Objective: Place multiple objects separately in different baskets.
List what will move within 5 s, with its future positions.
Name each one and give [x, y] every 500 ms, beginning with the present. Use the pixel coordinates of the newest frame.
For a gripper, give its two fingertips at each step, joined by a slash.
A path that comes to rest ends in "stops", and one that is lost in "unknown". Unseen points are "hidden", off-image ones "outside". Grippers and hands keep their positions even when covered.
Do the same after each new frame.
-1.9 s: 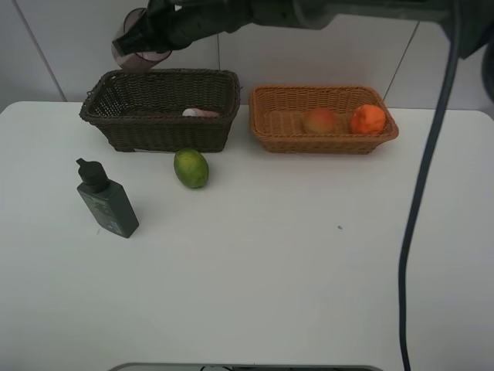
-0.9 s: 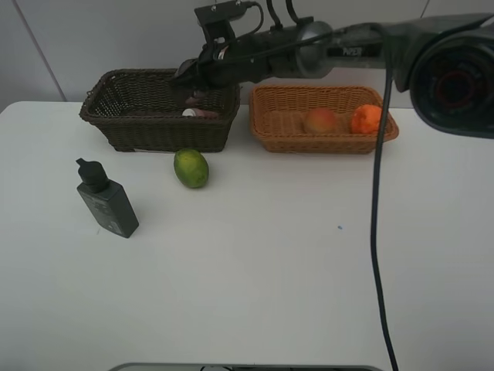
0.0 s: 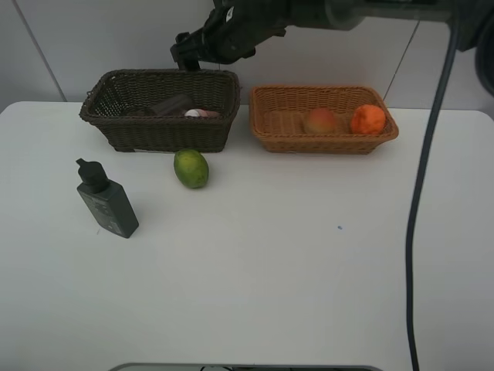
right gripper: [184, 70]/[195, 67] [260, 80]/[306, 71] [370, 97]/[430, 90] outside outside outside outside outside outside outside outside

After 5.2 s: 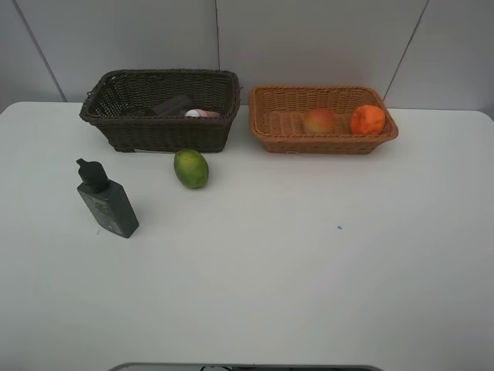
left gripper: outside outside [2, 123]/[43, 115] [32, 150]/[89, 139] [20, 175]/[87, 149] [18, 183]/[85, 147] [45, 194]/[107, 158] [54, 192]/[111, 157] [61, 190]/[113, 155] [79, 199]/[129, 166] [92, 206]/[141, 176]

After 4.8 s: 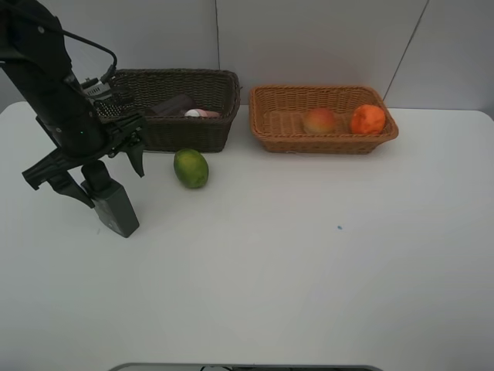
dark green pump bottle: [109, 200] [110, 200] [110, 200] [111, 201] [112, 202] [111, 199] [93, 142] [98, 93] [110, 60] [123, 64] [128, 84]
left gripper: [93, 206]/[143, 176] [91, 206]/[139, 175] [89, 206]/[137, 175] [93, 208]/[132, 183] [100, 211]/[126, 195] [99, 209]/[125, 193] [78, 147]/[108, 136] [79, 96]/[110, 87] [90, 63]/[121, 55] [108, 66]/[136, 60] [114, 85]/[141, 80]

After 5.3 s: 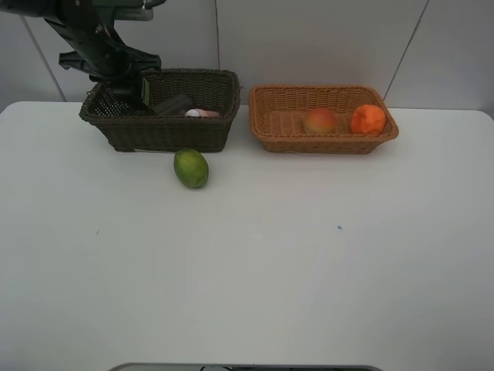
dark green pump bottle: [129, 89] [127, 107] stops
left gripper: [114, 90]/[141, 85] [108, 87]/[152, 84] [105, 54]/[153, 54] [142, 88]/[196, 91] [158, 132]/[214, 127] [159, 153]/[214, 147] [162, 159]/[214, 154] [164, 165]/[215, 161] [166, 170]/[215, 167] [165, 171]/[213, 167] [170, 175]/[216, 171]

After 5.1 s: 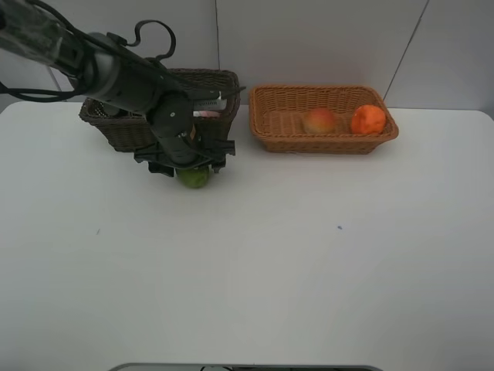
green mango: [192, 169] [193, 170] [193, 170] [201, 169] [225, 165] [289, 94] [292, 98] [289, 103] [287, 109] [284, 114] [273, 112]
left gripper: [171, 176]/[217, 172] [174, 178]/[212, 175] [174, 179]/[212, 175] [183, 175]/[221, 175] [205, 165]/[246, 175] [271, 93]/[307, 100] [276, 98]/[309, 104] [274, 104]/[306, 109] [271, 108]/[306, 114] [267, 107]/[310, 114] [261, 83]/[304, 92]

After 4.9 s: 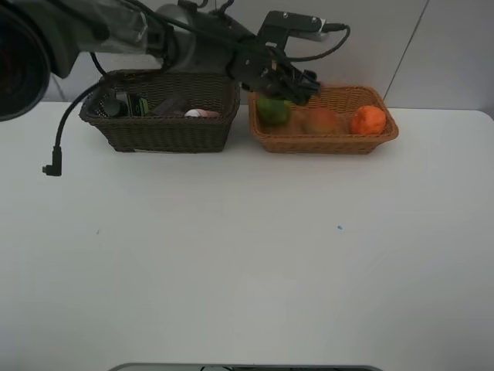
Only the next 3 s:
left gripper: [265, 94]/[306, 102] [237, 29]/[283, 39] [68, 20]/[95, 22] outside outside outside outside

